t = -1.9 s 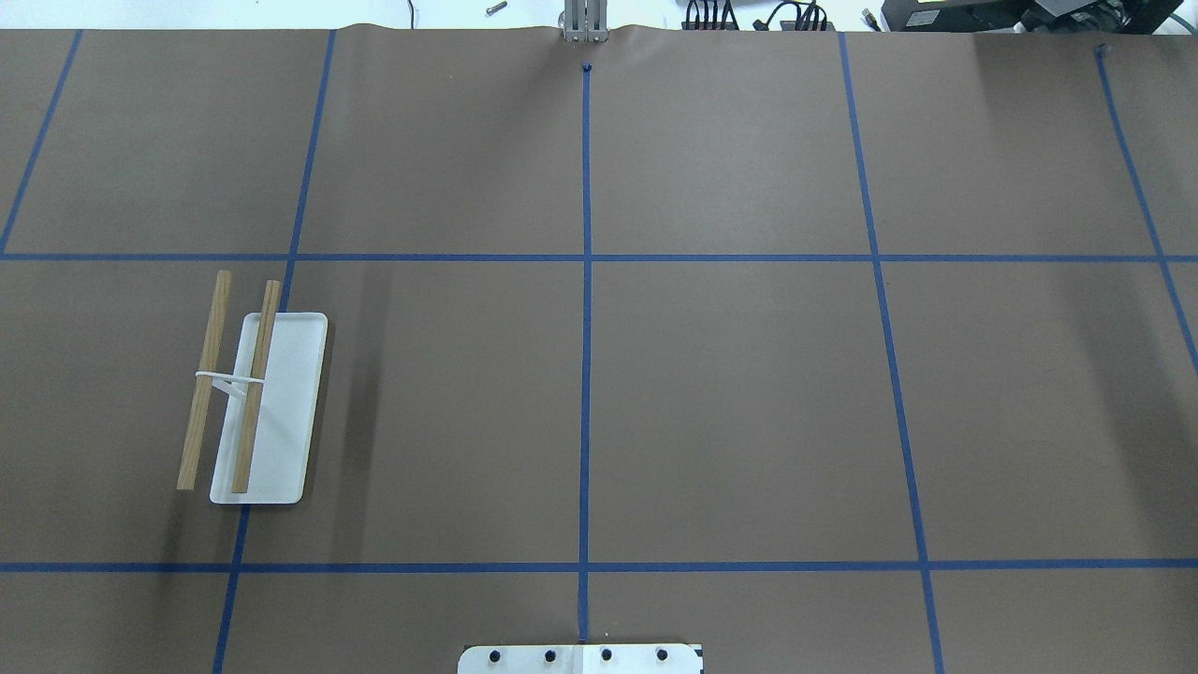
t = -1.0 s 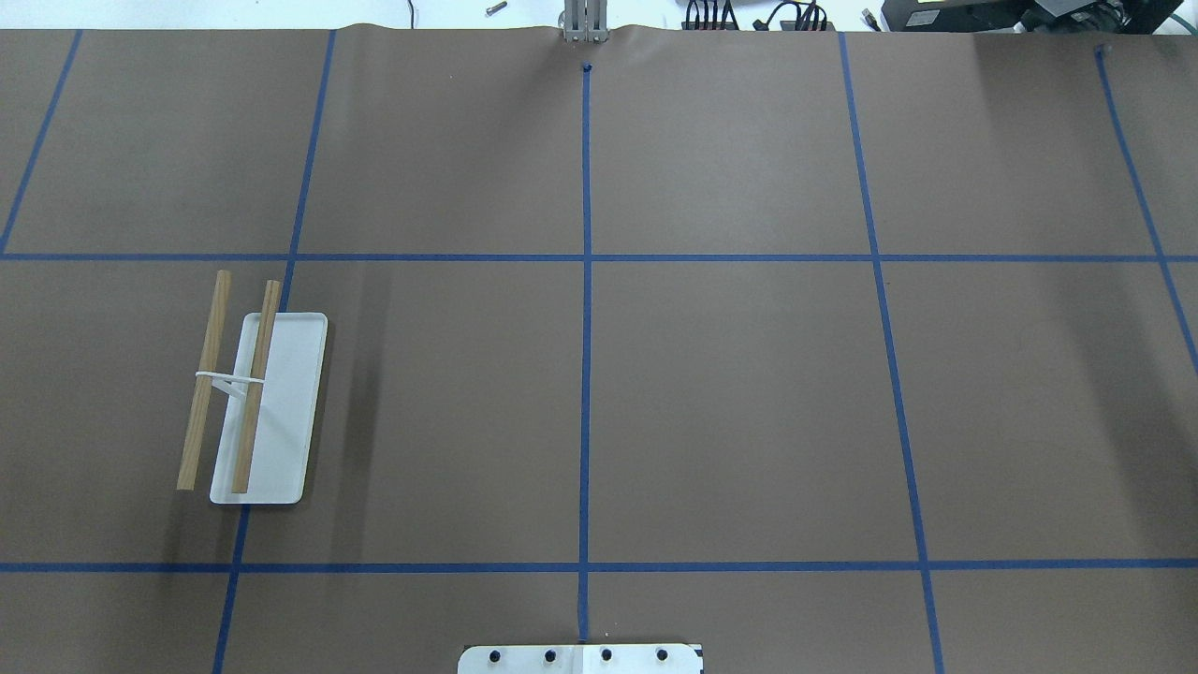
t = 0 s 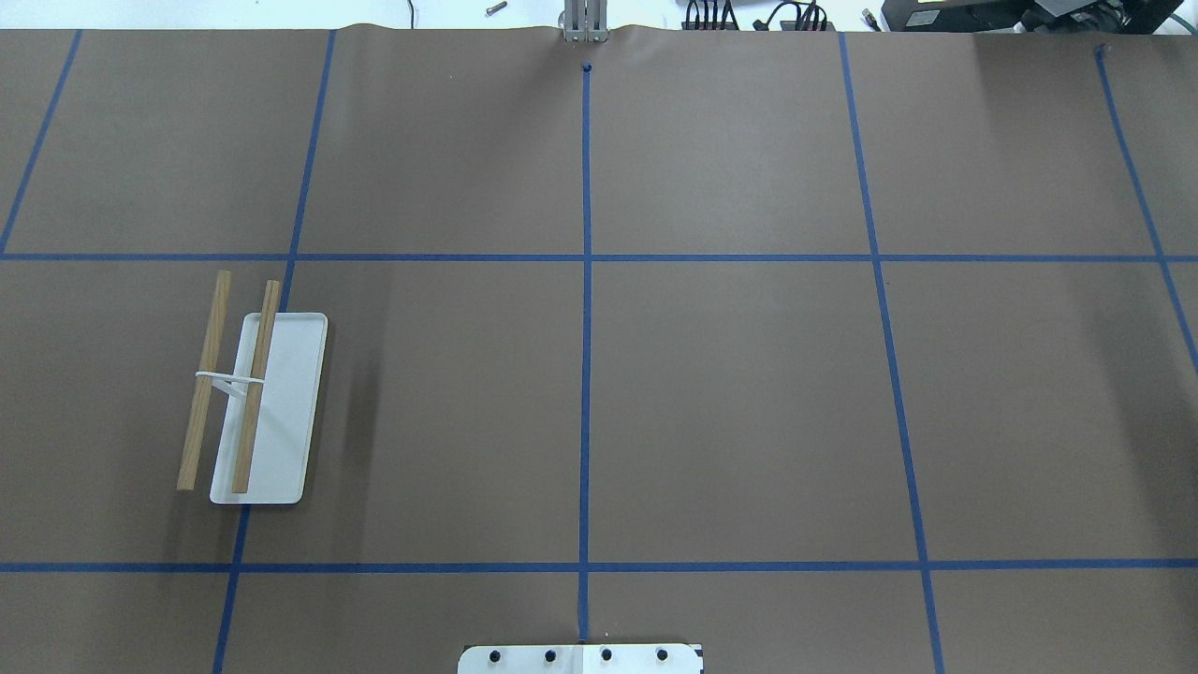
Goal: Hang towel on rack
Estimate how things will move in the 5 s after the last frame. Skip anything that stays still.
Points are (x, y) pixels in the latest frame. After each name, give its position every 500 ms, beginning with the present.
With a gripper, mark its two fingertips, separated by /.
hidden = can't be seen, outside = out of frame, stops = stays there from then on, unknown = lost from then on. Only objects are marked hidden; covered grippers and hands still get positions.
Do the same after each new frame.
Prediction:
blue towel: hidden hidden hidden hidden hidden hidden hidden hidden hidden (920, 173) (758, 200)
robot's left gripper: outside outside outside outside outside outside outside outside outside outside (68, 121)/(87, 165)
robot's right gripper: outside outside outside outside outside outside outside outside (1152, 167)/(1155, 164) (933, 124)/(934, 120) (760, 157)/(762, 153)

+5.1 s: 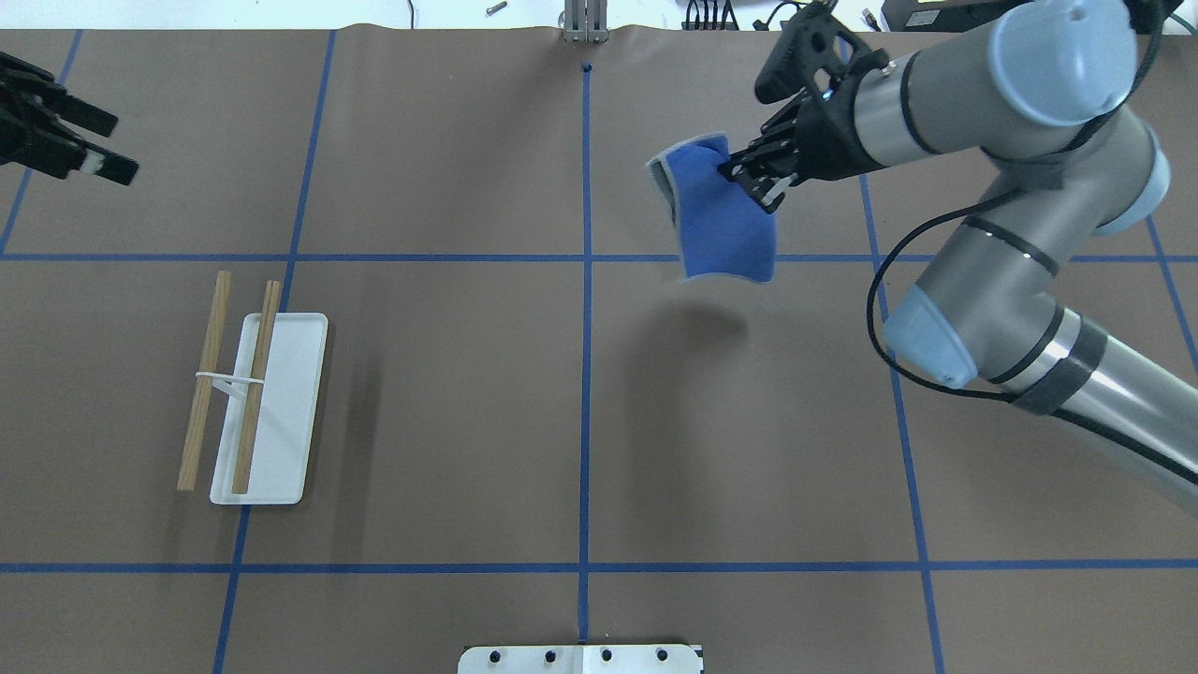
blue towel: (717, 210) (592, 238) (518, 278) (483, 288) (468, 288) (464, 288) (462, 288) (448, 281) (413, 265) (383, 254) (340, 284)
robot's left gripper: (122, 134)/(139, 177) (284, 195)/(299, 235) (333, 189)/(349, 226) (363, 203)/(381, 235) (380, 222)/(397, 249) (390, 236)/(402, 256) (403, 256)/(406, 259) (401, 259)/(402, 259) (390, 239)/(391, 240) (363, 226)/(364, 226) (321, 236)/(322, 235)
robot's right gripper: (717, 169)/(719, 165) (585, 206)/(587, 201) (512, 241)/(515, 237) (473, 254)/(476, 249) (456, 250)/(458, 245) (452, 248)/(455, 244) (453, 245)/(456, 241) (450, 246)/(462, 230) (455, 257)/(519, 211) (617, 190)/(686, 159) (785, 126)/(855, 112)

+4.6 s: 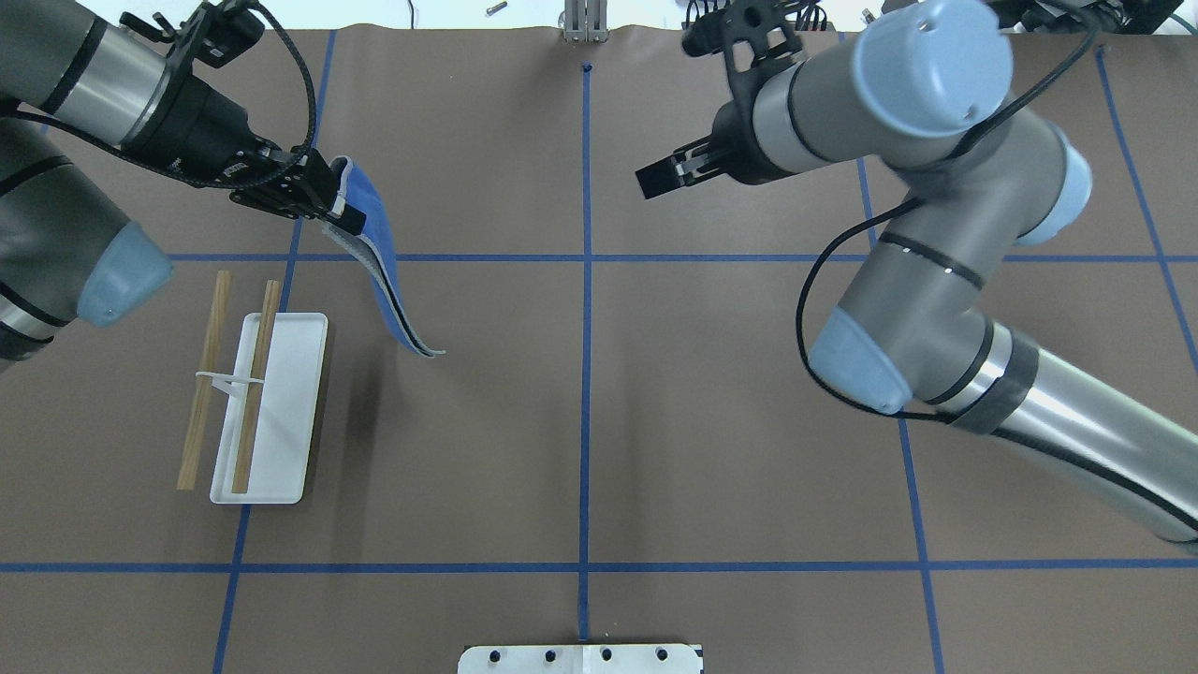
blue towel: (378, 253) (333, 290) (293, 316) (261, 319) (235, 322) (246, 321) (257, 321) stops
robot's left gripper: (359, 225)/(360, 225) (309, 243)/(310, 242) (222, 300)/(224, 299) (164, 311)/(165, 310) (134, 331)/(135, 330) (67, 325)/(90, 312) outside outside outside outside outside
robot's right gripper: (646, 178)/(714, 149) (807, 119)/(879, 107) (951, 118)/(1024, 103) (1107, 159)/(1177, 139) (1173, 177)/outside outside outside outside outside stops

